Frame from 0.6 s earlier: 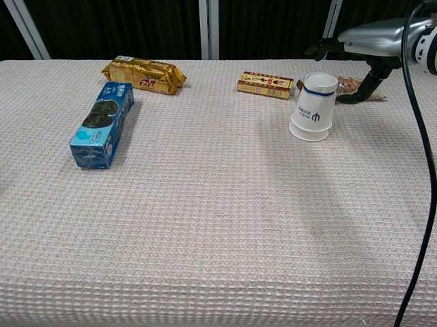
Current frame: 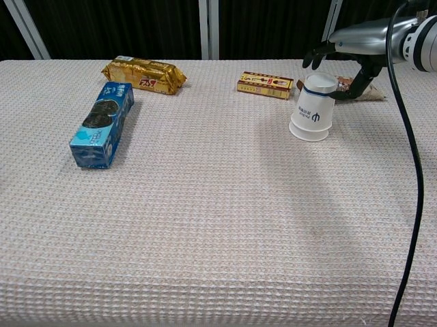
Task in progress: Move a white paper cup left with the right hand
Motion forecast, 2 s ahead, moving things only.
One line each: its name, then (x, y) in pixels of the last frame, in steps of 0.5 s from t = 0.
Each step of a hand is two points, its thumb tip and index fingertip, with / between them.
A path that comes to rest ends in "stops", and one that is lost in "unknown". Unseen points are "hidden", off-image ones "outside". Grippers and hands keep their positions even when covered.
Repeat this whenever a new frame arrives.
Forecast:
white paper cup: (314, 103) (315, 101) (318, 81) (293, 62) (274, 99)
right robot hand: (330, 95)/(305, 66) (327, 91)/(307, 73) (332, 71)/(311, 51) (307, 51)/(285, 30) (284, 90)/(264, 70)

